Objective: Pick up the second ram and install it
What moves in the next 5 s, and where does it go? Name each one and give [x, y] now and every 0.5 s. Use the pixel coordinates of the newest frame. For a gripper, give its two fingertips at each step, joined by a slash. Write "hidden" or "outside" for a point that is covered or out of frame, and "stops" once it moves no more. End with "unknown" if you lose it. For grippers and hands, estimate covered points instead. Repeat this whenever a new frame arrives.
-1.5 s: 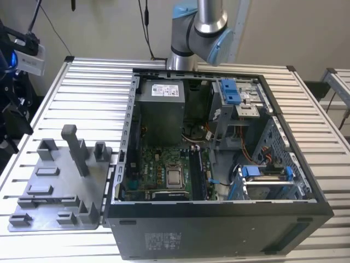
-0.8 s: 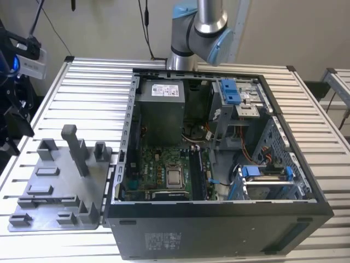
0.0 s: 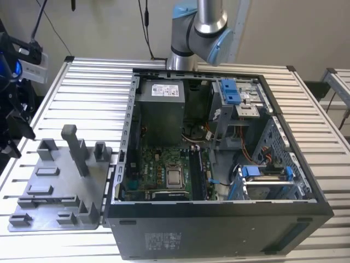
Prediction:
black two-finger gripper: [33, 138]/[19, 157] [34, 139]/[20, 158] [35, 140]/[21, 159] [35, 142]/[21, 161] [36, 144]/[22, 163] [36, 146]/[23, 165] [37, 149]/[24, 167] [39, 151]/[26, 170] [40, 154]/[28, 173] [41, 156]/[29, 175] [42, 158]/[30, 177]

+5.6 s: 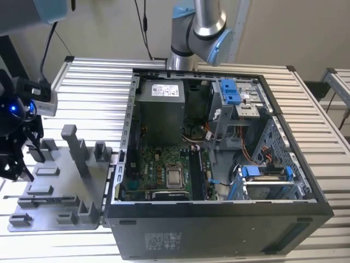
black two-finger gripper: [43, 161]/[31, 180] [42, 165]/[31, 185] [43, 169]/[32, 189] [43, 173]/[33, 192] [45, 175]/[35, 194] [47, 177]/[37, 196] [48, 179]/[39, 198] [49, 180]/[40, 199] [50, 183]/[41, 202] [51, 185]/[42, 204] [51, 187]/[43, 206]

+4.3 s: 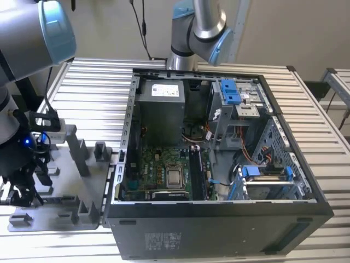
black two-finger gripper: [50, 185]/[42, 204] [51, 186]/[43, 205] [52, 187]/[44, 206] [52, 189]/[45, 208] [53, 190]/[46, 209] [52, 192]/[47, 207] [52, 195]/[48, 204] stops

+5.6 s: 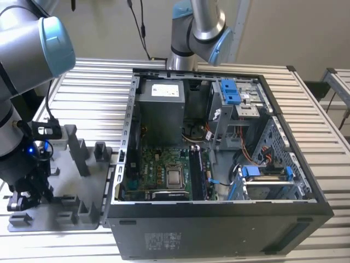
RAM stick: [48, 201] [48, 201] [48, 201] [48, 201] [47, 199] [45, 197] [43, 195] [41, 193] [40, 190] [38, 187] [34, 182]
black two-finger gripper: [51, 199]/[50, 201] [51, 199]/[50, 201] [51, 199]/[50, 201] [51, 199]/[50, 201] [50, 198]/[49, 200] [49, 196]/[48, 199] [48, 193]/[46, 196] [46, 191]/[45, 194] [44, 188]/[43, 191] [43, 186]/[41, 188] [39, 180]/[37, 183]

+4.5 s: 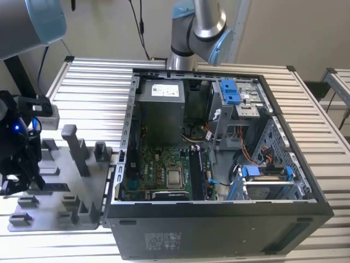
RAM stick: [38, 187] [34, 182] [30, 176] [26, 169] [21, 161] [15, 152] [10, 144] [7, 138] [5, 133] [2, 127] [0, 122]
black two-finger gripper: [43, 186]/[41, 188] [39, 180]/[37, 183] [35, 174]/[33, 177] [31, 168]/[29, 171] [25, 159]/[23, 162] [18, 150]/[16, 154] [13, 142]/[11, 146] [10, 137]/[8, 140] [6, 131]/[5, 134] [3, 125]/[2, 128] [1, 121]/[0, 124]

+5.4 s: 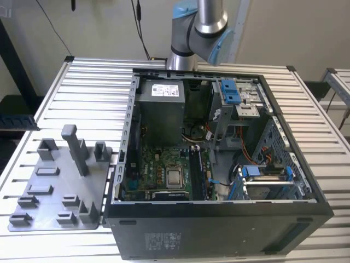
RAM stick: [0, 122] [4, 122] [7, 122] [11, 122] [16, 122] [22, 122] [28, 122] [34, 122] [41, 122] [46, 122] [52, 122]
black two-finger gripper: [2, 121]/[0, 124] [5, 121]/[2, 124] [8, 121]/[5, 124] [11, 121]/[9, 124] [17, 121]/[14, 124] [23, 121]/[20, 124] [29, 121]/[26, 124] [35, 121]/[33, 124] [42, 121]/[39, 124] [48, 121]/[45, 124] [53, 121]/[51, 124]

